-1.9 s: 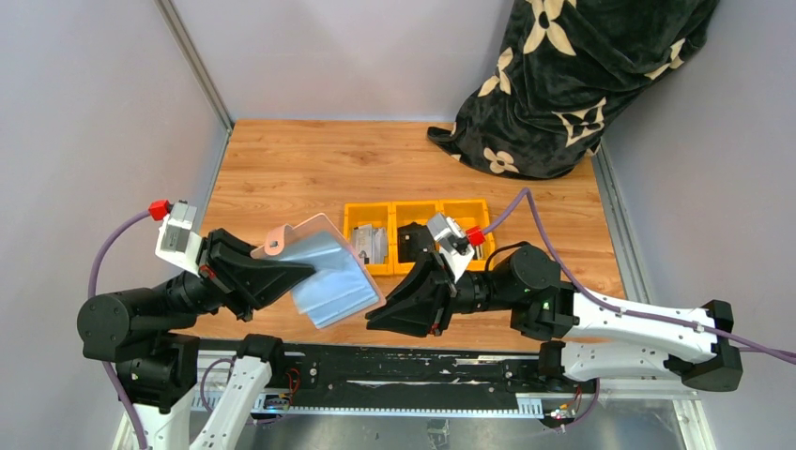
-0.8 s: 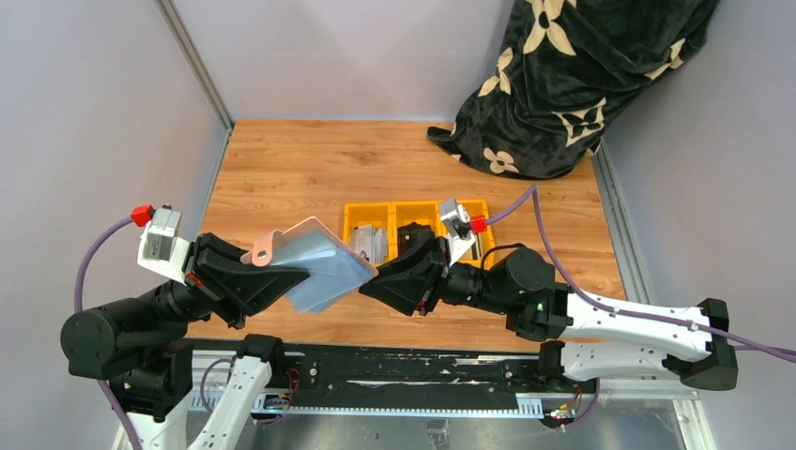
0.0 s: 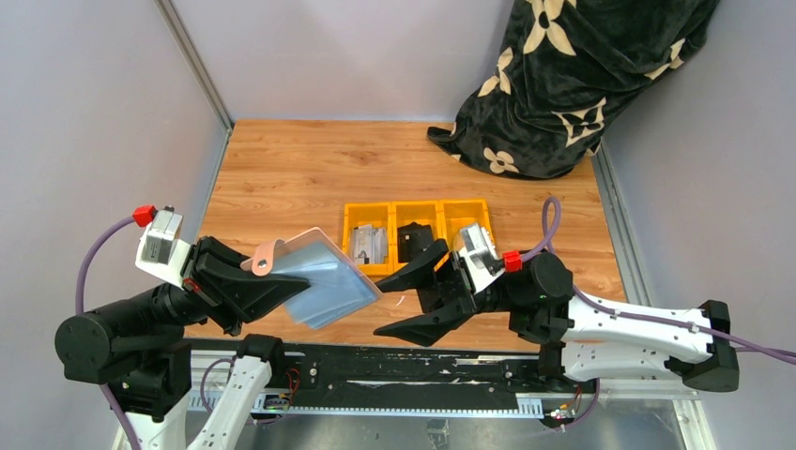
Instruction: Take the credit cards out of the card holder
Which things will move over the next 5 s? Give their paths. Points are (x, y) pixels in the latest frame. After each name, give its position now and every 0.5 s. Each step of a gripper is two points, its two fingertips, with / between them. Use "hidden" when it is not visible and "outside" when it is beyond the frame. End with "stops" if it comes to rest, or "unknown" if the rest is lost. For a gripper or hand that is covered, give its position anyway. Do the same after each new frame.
pink card holder with blue sleeves: (317, 276) (316, 278) (315, 283) (316, 287) (317, 293) (316, 271) (314, 249) (311, 258) (312, 269) (335, 296) (351, 313)
robot's left gripper: (307, 279)/(307, 279) (306, 280)/(306, 280) (305, 282)/(305, 282) (306, 281)/(306, 281) (310, 284)/(310, 284) (311, 259)/(312, 298) (286, 246)/(314, 295) (284, 245)/(318, 282) (282, 241)/(316, 278) (316, 266)/(328, 311) (324, 289)/(326, 314)
robot's right gripper: (375, 327)/(367, 290) (367, 319)/(366, 314) (361, 315)/(357, 295) (357, 320)/(347, 279) (339, 294)/(336, 253) (327, 275)/(327, 275) (328, 228)/(328, 228) (326, 236)/(326, 236) (338, 252)/(338, 252) (351, 287)/(351, 287) (353, 313)/(353, 313)

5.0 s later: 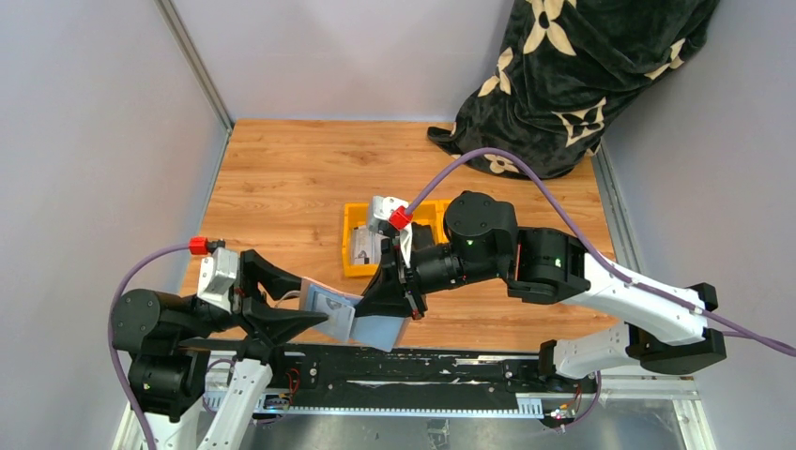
pink card holder with blue sleeves: (351, 313) (354, 316) (348, 317) (350, 313) (344, 303) (339, 295) (344, 289) (340, 270) (340, 267) (337, 268) (339, 274)
white credit card: (331, 313) (331, 316) (326, 319) (326, 313) (325, 307) (324, 304) (322, 295) (320, 279) stops
robot's left gripper: (324, 287)/(326, 314) (324, 305)/(323, 314) (326, 301)/(323, 318) (325, 309)/(325, 310) (322, 303)/(321, 304) (321, 301)/(321, 302) (321, 295)/(321, 296) (318, 274)/(318, 275) (320, 272)/(320, 273) (321, 271)/(322, 274) (330, 282)/(330, 284)
robot's right gripper: (353, 311)/(353, 311) (358, 309)/(358, 309) (351, 310)/(351, 310) (350, 310)/(348, 300) (374, 304)/(374, 303) (359, 283)/(359, 283) (397, 264)/(402, 242) (368, 276)/(369, 257) (345, 284)/(345, 272) (337, 276)/(337, 276) (339, 281)/(339, 281)

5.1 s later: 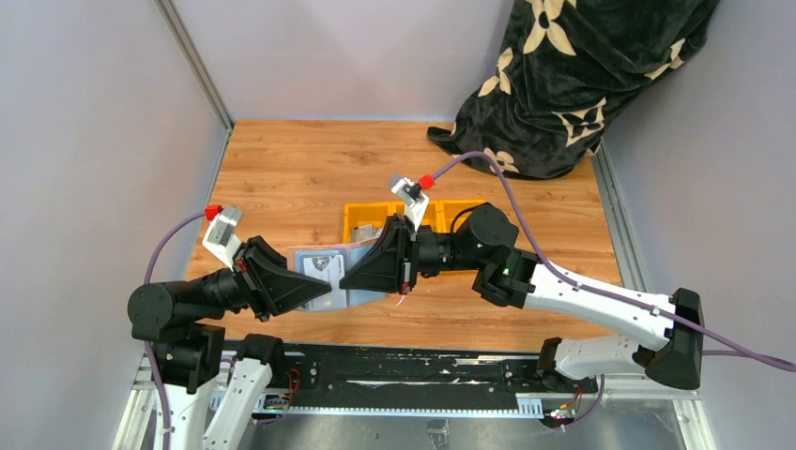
white credit card: (323, 281) (346, 279) (361, 274) (407, 249) (415, 228) (379, 234) (369, 238) (369, 244) stops
robot's right gripper: (340, 281)/(340, 281) (352, 282)/(351, 279) (346, 279)/(346, 279) (420, 242)/(420, 242) (428, 235)/(428, 235) (369, 242)/(369, 242) (358, 240)/(363, 240) (355, 209)/(374, 208) (410, 239)/(411, 220) (370, 308)/(364, 276) (346, 272)/(346, 272)

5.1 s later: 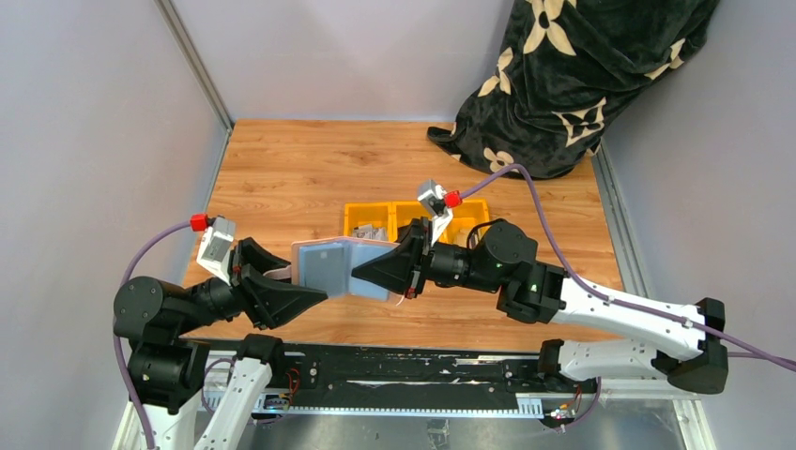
black credit card: (323, 270) (334, 280) (333, 279) (336, 281) (335, 281) (335, 278) (334, 270) (331, 270) (331, 277) (324, 265) (323, 263)
robot's left gripper: (324, 278)/(326, 293) (324, 292)/(324, 301) (319, 281)/(320, 285) (322, 286)/(323, 287) (322, 288)/(322, 288) (321, 286)/(321, 286) (320, 282)/(320, 282) (319, 283)/(319, 283) (318, 285)/(318, 285) (309, 272)/(309, 272) (304, 267)/(305, 267)
robot's right gripper: (352, 269)/(353, 269) (359, 270)/(360, 270) (356, 283)/(356, 283) (352, 304)/(350, 283) (352, 274)/(368, 242) (347, 279)/(368, 244) (347, 282)/(369, 244) (329, 280)/(341, 260) (349, 279)/(349, 278) (358, 301)/(372, 260) (329, 290)/(354, 252)

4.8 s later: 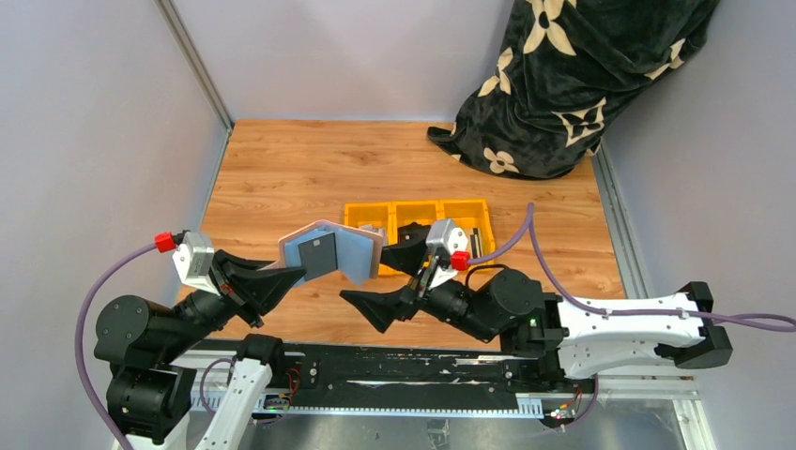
pink card holder with blue sleeves: (331, 254) (341, 267) (343, 289) (338, 292) (338, 289) (340, 278) (340, 261) (340, 271) (341, 279) stops
black credit card: (318, 256) (329, 273) (336, 292) (327, 299) (327, 297) (327, 287) (328, 269) (331, 282) (334, 291) (338, 292) (341, 292)
robot's left gripper: (304, 267)/(304, 267) (314, 282)/(314, 282) (325, 285)/(326, 294) (325, 299)/(324, 312) (323, 299)/(323, 301) (324, 288)/(325, 289) (326, 275)/(327, 277) (329, 294)/(329, 295) (329, 296)/(329, 298) stops
robot's right gripper: (341, 291)/(362, 252) (362, 267)/(366, 262) (367, 298)/(367, 298) (365, 290)/(365, 290) (365, 287)/(365, 286) (404, 270)/(411, 242) (346, 310)/(350, 282) (356, 299)/(356, 279) (346, 293)/(345, 289) (351, 288)/(351, 288) (358, 292)/(357, 289)

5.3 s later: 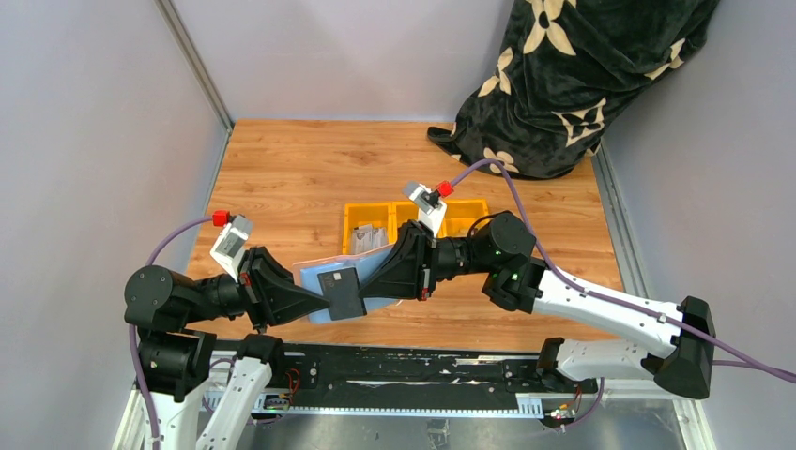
pink card holder with blue sleeves: (346, 283) (347, 285) (341, 281) (337, 280) (335, 295) (326, 310) (327, 307) (326, 302) (323, 290) (323, 281) (323, 275)
black credit card: (342, 293) (354, 292) (377, 280) (401, 259) (419, 224) (414, 237) stops
robot's left gripper: (330, 300)/(330, 300) (329, 300)/(329, 300) (329, 297)/(329, 298) (319, 298)/(319, 298) (317, 302)/(317, 302) (304, 305)/(304, 305) (308, 300)/(308, 301) (318, 294)/(318, 294) (321, 283)/(321, 284) (321, 266)/(321, 267) (310, 268)/(310, 268)
robot's right gripper: (358, 291)/(358, 291) (370, 290)/(370, 289) (363, 291)/(363, 291) (405, 272)/(405, 272) (420, 228)/(420, 228) (410, 243)/(410, 243) (403, 236)/(415, 234) (371, 245)/(380, 237) (327, 306)/(331, 299) (358, 273)/(370, 261) (428, 239)/(451, 232)

